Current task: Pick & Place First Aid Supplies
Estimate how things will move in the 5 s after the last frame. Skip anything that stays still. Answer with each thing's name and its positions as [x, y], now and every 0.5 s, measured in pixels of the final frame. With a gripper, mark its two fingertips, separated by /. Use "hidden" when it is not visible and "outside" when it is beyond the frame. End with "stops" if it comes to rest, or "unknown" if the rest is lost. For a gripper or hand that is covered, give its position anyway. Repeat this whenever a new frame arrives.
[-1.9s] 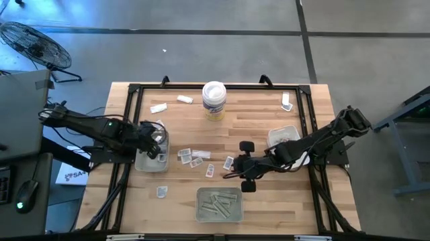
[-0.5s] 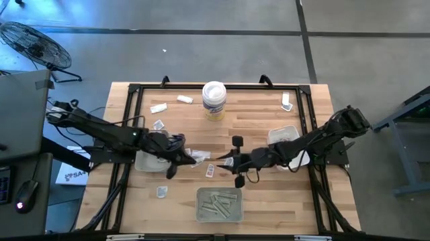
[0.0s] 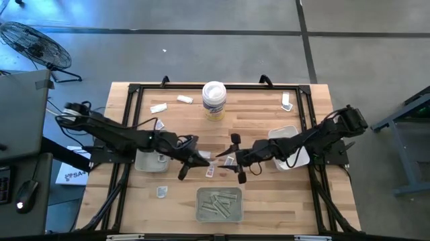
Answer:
small white ointment packet: [212, 163] [215, 161] [219, 159] hidden hidden hidden [279, 151] stops
robot's left gripper: [210, 165]/[210, 165] [213, 162]/[213, 162] [209, 155]/[208, 161] [203, 146]/[203, 155] [203, 146]/[203, 155] [203, 145]/[203, 154] [205, 145]/[205, 154] [204, 141]/[205, 149] stops
robot's right gripper: [217, 167]/[216, 158] [217, 161]/[216, 160] [224, 158]/[224, 158] [277, 140]/[277, 140] [280, 148]/[281, 148] [283, 142]/[286, 140] [247, 149]/[248, 145] [227, 158]/[227, 152] [228, 159]/[227, 155] [228, 160]/[228, 157] [230, 156]/[230, 155]

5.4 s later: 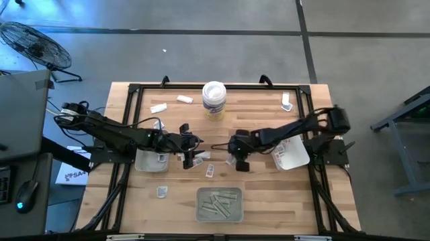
small white ointment packet: [231, 159] hidden hidden hidden hidden hidden [283, 143] stops
robot's left gripper: [204, 141]/[205, 150] [204, 141]/[205, 150] [204, 141]/[205, 150] [203, 141]/[204, 150] [202, 142]/[203, 150] [202, 141]/[204, 150] [202, 143]/[203, 152] [203, 146]/[204, 154] [203, 145]/[204, 154] [203, 146]/[204, 154] [202, 150]/[203, 159]
robot's right gripper: [233, 155]/[233, 155] [271, 143]/[271, 143] [288, 137]/[288, 137] [284, 141]/[284, 141] [287, 141]/[288, 140] [286, 119]/[291, 114] [278, 108]/[283, 106] [283, 104]/[288, 103] stops

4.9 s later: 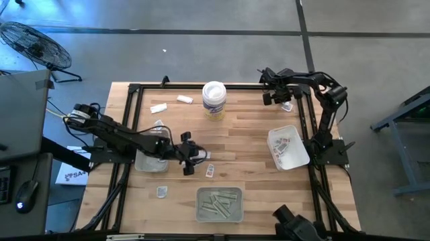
wrapped adhesive bandage: [285, 100] [280, 99] hidden hidden [226, 153] [226, 155] [223, 159] [214, 170] [210, 177] hidden hidden
robot's left gripper: [203, 149]/[204, 158] [200, 150]/[201, 159] [201, 145]/[202, 154] [209, 145]/[209, 154] [224, 147]/[223, 161] [228, 151]/[228, 158] [226, 154]/[226, 155] [217, 165]/[217, 165] [211, 187]/[211, 187] [216, 200]/[216, 200] [214, 199]/[214, 203]
robot's right gripper: [284, 103]/[286, 103] [284, 102]/[284, 102] [265, 107]/[265, 107] [241, 142]/[241, 142] [232, 155]/[232, 155] [231, 158]/[231, 158] [226, 159]/[226, 159] [224, 160]/[224, 160] [227, 173]/[227, 173] [236, 186]/[236, 186] [236, 189]/[236, 189]

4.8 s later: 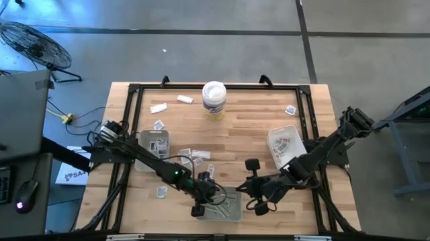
wrapped adhesive bandage: [201, 154] [201, 154] [201, 154] [201, 154] hidden hidden [205, 153] [206, 174] [216, 202] [215, 202] [211, 203]
robot's left gripper: [214, 200]/[214, 201] [219, 197]/[217, 202] [211, 159]/[211, 164] [197, 148]/[199, 152] [195, 148]/[197, 152] [195, 147]/[195, 148] [199, 152]/[199, 152] [209, 179]/[209, 179] [211, 198]/[211, 198] [209, 199]/[209, 199] [214, 198]/[214, 203]
robot's right gripper: [237, 190]/[237, 190] [235, 190]/[235, 189] [231, 182]/[231, 181] [228, 172]/[228, 172] [227, 169]/[227, 168] [227, 169]/[227, 168] [229, 174]/[229, 173] [236, 173]/[236, 172] [239, 184]/[239, 183] [236, 178]/[236, 178] [235, 178]/[235, 177]

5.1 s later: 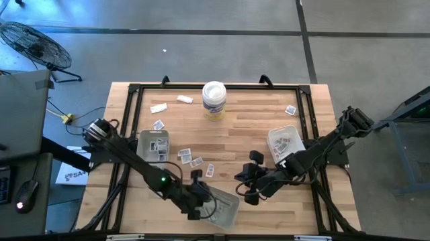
robot's left gripper: [213, 194]/[213, 198] [186, 164]/[188, 168] [190, 156]/[192, 159] [193, 152]/[195, 155] [193, 152]/[195, 156] [194, 153]/[196, 156] [194, 153]/[196, 156] [194, 153]/[196, 156] [194, 154]/[196, 158] [193, 161]/[195, 164] [198, 155]/[199, 158]
robot's right gripper: [235, 178]/[235, 177] [232, 180]/[233, 179] [231, 192]/[231, 192] [230, 213]/[230, 213] [235, 197]/[235, 197] [229, 198]/[229, 198] [219, 201]/[219, 201] [219, 194]/[219, 194] stops

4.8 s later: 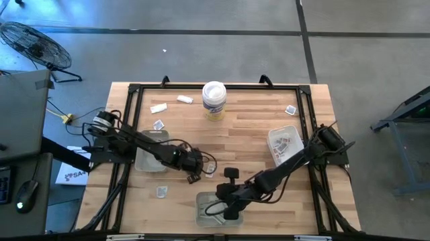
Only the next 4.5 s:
robot's left gripper: [195, 161]/[197, 164] [199, 152]/[200, 156] [196, 153]/[197, 157] [197, 150]/[197, 156] [196, 154]/[196, 154] [198, 154]/[198, 154] [199, 164]/[199, 164] [202, 166]/[202, 166] [204, 167]/[204, 167] [204, 160]/[204, 161]
robot's right gripper: [216, 194]/[216, 193] [216, 194]/[216, 194] [216, 194]/[216, 194] [216, 194]/[216, 194] [216, 195]/[216, 195] [217, 199]/[217, 198] [214, 183]/[214, 181] [214, 168]/[213, 162] [211, 165]/[210, 161] [210, 163]/[210, 162]

